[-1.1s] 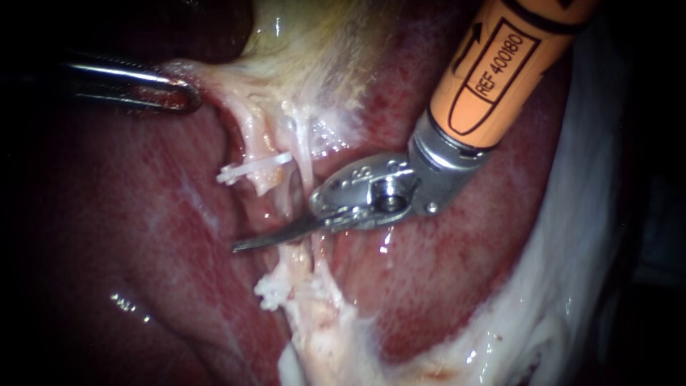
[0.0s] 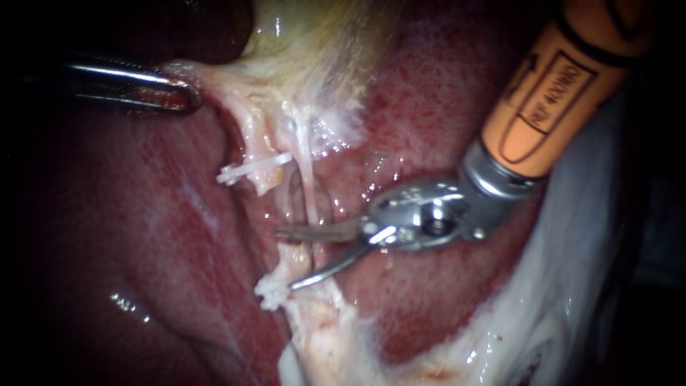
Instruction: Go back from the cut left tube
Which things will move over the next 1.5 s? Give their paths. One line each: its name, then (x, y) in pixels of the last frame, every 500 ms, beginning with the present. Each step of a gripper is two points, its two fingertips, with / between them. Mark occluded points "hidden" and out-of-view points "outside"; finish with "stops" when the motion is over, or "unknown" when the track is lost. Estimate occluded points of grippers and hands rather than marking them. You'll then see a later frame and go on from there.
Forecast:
gallbladder with clipped duct: (295, 73) (295, 74) (301, 80) (309, 88)
left gripper: (197, 93)/(194, 106) (197, 95)/(194, 107) (208, 109)/(205, 121) (225, 127)/(221, 139)
right gripper: (274, 232)/(289, 286) (396, 196)/(397, 263) (435, 174)/(432, 241) (434, 175)/(432, 242)

